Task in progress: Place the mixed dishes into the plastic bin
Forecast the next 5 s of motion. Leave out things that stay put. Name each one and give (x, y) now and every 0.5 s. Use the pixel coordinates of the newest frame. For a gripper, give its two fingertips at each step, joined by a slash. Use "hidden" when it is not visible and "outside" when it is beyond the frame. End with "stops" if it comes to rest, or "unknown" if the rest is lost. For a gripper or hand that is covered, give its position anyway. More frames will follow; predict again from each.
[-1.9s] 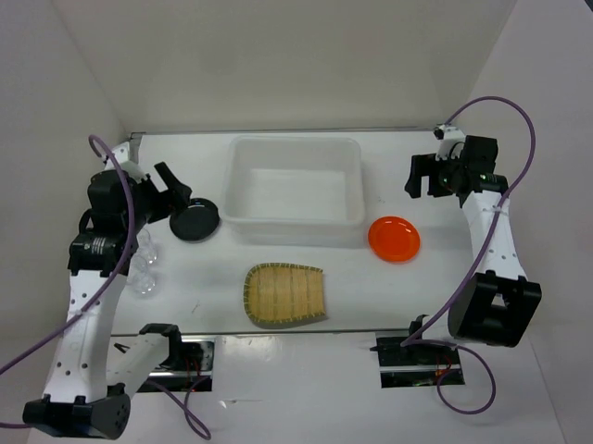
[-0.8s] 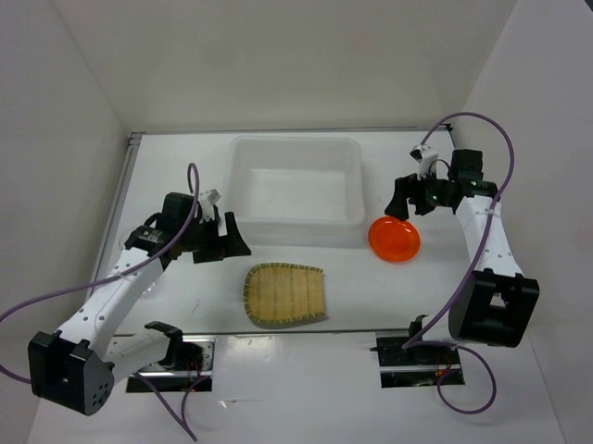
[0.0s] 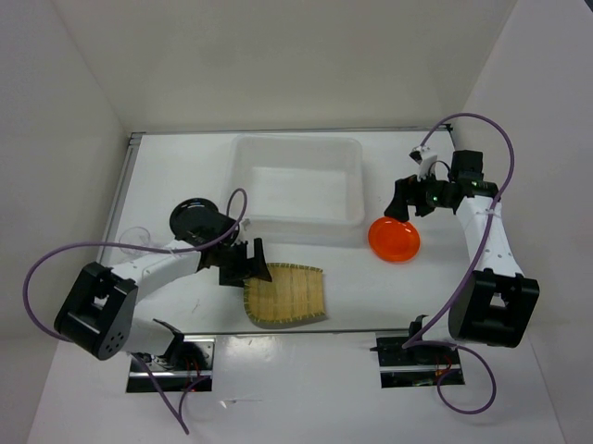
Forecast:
woven bamboo tray: (284, 294) (290, 294) (302, 294) (300, 281) (309, 260) (309, 199) (295, 169) (295, 186) (298, 192) (294, 192) (293, 192)
robot's left gripper: (246, 285)/(270, 279) (257, 284)/(270, 282) (267, 286)/(267, 286) (270, 267)/(270, 267) (278, 243)/(278, 243) (273, 180)/(273, 180) (264, 159)/(264, 159) (266, 178)/(266, 178) (266, 190)/(268, 190) (254, 178)/(278, 173) (250, 118)/(279, 113)
robot's right gripper: (386, 212)/(407, 202) (386, 213)/(407, 203) (388, 213)/(409, 203) (389, 213)/(411, 203) (389, 214)/(411, 204) (388, 215)/(410, 205) (388, 214)/(410, 205) (389, 214)/(411, 205) (390, 218)/(412, 209) (390, 219)/(413, 211) (407, 221)/(433, 224)

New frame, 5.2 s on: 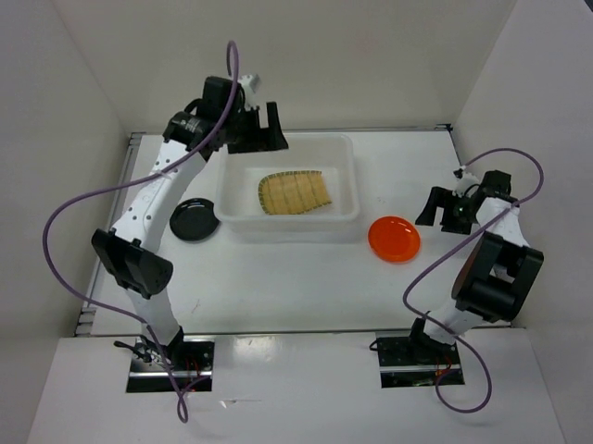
orange plate: (394, 239) (394, 239) (391, 239) (387, 238) (386, 236) (396, 230) (393, 218) (396, 191) (380, 165) (324, 158) (295, 172)
robot's left gripper: (257, 148)/(286, 145) (254, 172)/(282, 169) (250, 175)/(279, 171) (245, 178)/(274, 173) (241, 179)/(270, 173) (234, 174)/(264, 166) (225, 177)/(256, 168) (224, 178)/(255, 168) (226, 188)/(256, 179) (225, 193)/(255, 183) (221, 198)/(252, 186)
robot's right gripper: (416, 222)/(441, 228) (406, 233)/(427, 240) (402, 235)/(416, 242) (403, 244)/(403, 244) (408, 239)/(408, 239) (422, 234)/(422, 234) (415, 221)/(415, 221) (420, 196)/(420, 196) (405, 169)/(405, 169) (343, 158)/(343, 158) (315, 166)/(315, 166)

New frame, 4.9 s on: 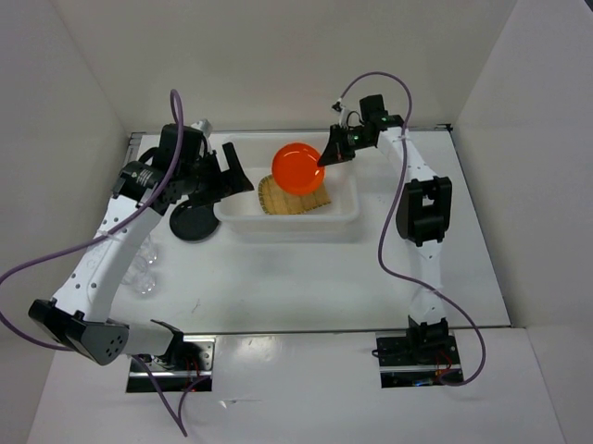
orange plate: (297, 168) (285, 185) (284, 191) (284, 191) (284, 191) (284, 191) (284, 191) (284, 191) (284, 191) (288, 191) (291, 191)
black plate: (195, 219) (195, 219) (195, 219) (195, 219) (195, 219) (195, 219) (195, 219) (201, 220) (206, 221) (211, 223) (213, 216)
robot's left gripper: (221, 197)/(252, 187) (222, 199)/(252, 188) (219, 210)/(249, 198) (173, 198)/(203, 180) (168, 202)/(189, 182) (173, 202)/(193, 185) (168, 210)/(188, 196) (178, 219)/(195, 205) (187, 221)/(200, 209) (193, 222)/(196, 219) (195, 219)/(195, 219)
robot's right gripper: (318, 165)/(318, 165) (303, 178)/(303, 178) (294, 179)/(307, 176) (306, 141)/(324, 134) (333, 144)/(353, 137) (356, 143)/(377, 137) (360, 149)/(381, 142) (364, 151)/(387, 143) (366, 151)/(389, 143) stops

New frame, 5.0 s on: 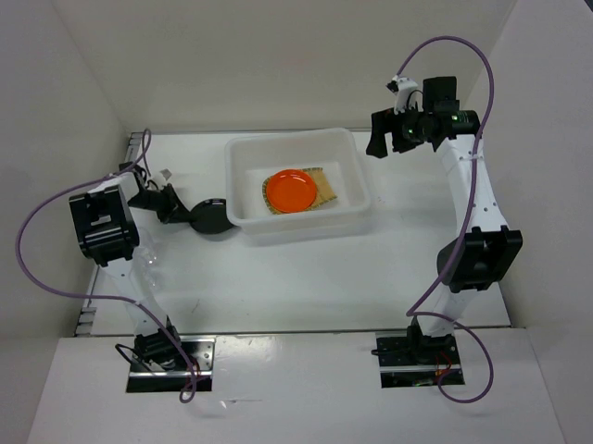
black plate: (213, 216) (169, 177) (193, 159) (259, 144) (290, 164) (294, 182) stops
robot's left gripper: (195, 219)/(195, 219) (149, 184)/(149, 184) (175, 167)/(175, 167) (241, 149)/(241, 149) (270, 165)/(270, 165) (275, 184)/(275, 184) (267, 183)/(273, 180) (204, 141)/(207, 140) (164, 185)/(168, 182) (157, 210)/(162, 206) (152, 217)/(158, 213)
robot's right gripper: (368, 151)/(392, 143) (368, 155)/(392, 147) (375, 161)/(400, 156) (375, 167)/(399, 162) (378, 171)/(402, 168) (383, 169)/(407, 167) (384, 169)/(407, 166) (387, 168)/(391, 167) (333, 158)/(333, 158) (318, 170)/(318, 170) (311, 175)/(311, 175)

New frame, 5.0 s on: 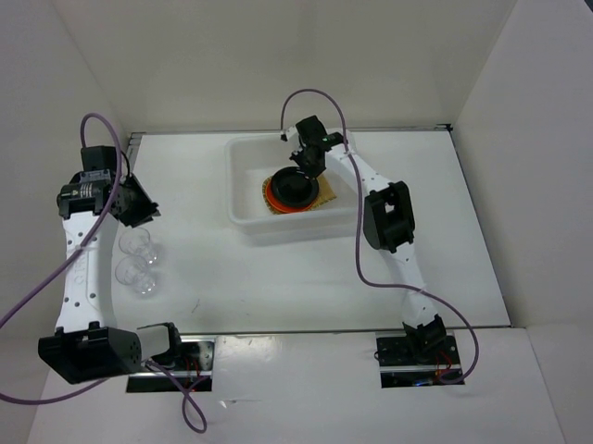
clear plastic cup: (136, 276) (136, 276) (136, 276) (136, 276) (136, 276) (136, 276) (136, 276) (136, 275) (135, 273) (130, 269) (127, 267)
robot's left gripper: (152, 217)/(158, 213) (148, 220)/(155, 216) (149, 223)/(155, 219) (148, 225)/(154, 221) (147, 227)/(154, 222) (130, 237)/(156, 218) (123, 254)/(147, 228) (118, 257)/(134, 230) (125, 270)/(138, 247) (126, 261)/(130, 253) (128, 256)/(129, 253)
robot's right gripper: (311, 175)/(311, 175) (310, 165)/(310, 165) (314, 165)/(314, 165) (313, 168)/(313, 168) (307, 178)/(307, 178) (304, 164)/(311, 158) (298, 154)/(314, 141) (302, 166)/(317, 153) (307, 165)/(323, 153) (313, 168)/(330, 156) (316, 169)/(333, 157)

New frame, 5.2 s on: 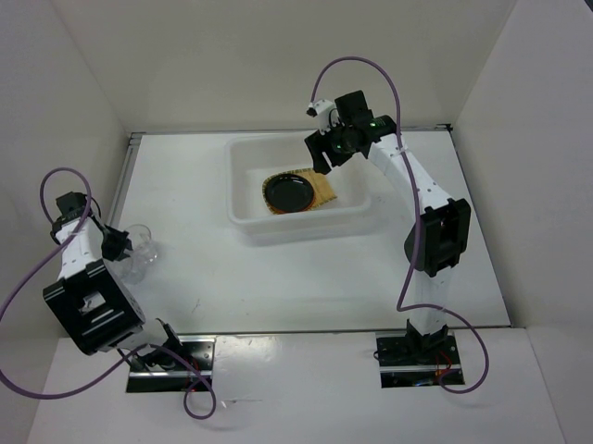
clear plastic cup: (141, 243) (146, 242) (178, 218) (198, 199) (201, 196) (201, 196) (201, 196) (199, 185) (208, 141) (242, 121) (265, 167)
clear plastic cup: (126, 265) (129, 263) (159, 239) (179, 219) (182, 216) (182, 216) (182, 216) (182, 216) (182, 216) (182, 216) hidden
robot's left gripper: (128, 254)/(130, 251) (135, 251)/(137, 248) (165, 227)/(167, 223) (189, 207)/(194, 198) (174, 169)/(187, 156) (173, 183)/(190, 175) (178, 194)/(193, 188) (198, 193)/(199, 193) (172, 136)/(173, 136) (247, 133)/(248, 133) (245, 182)/(247, 182)
robot's right gripper: (316, 169)/(333, 157) (319, 174)/(336, 161) (320, 177)/(337, 164) (321, 177)/(339, 163) (321, 178)/(339, 164) (322, 177)/(340, 164) (322, 177)/(340, 163) (324, 179)/(342, 165) (325, 179)/(342, 166) (325, 183)/(343, 169) (326, 184)/(343, 170)

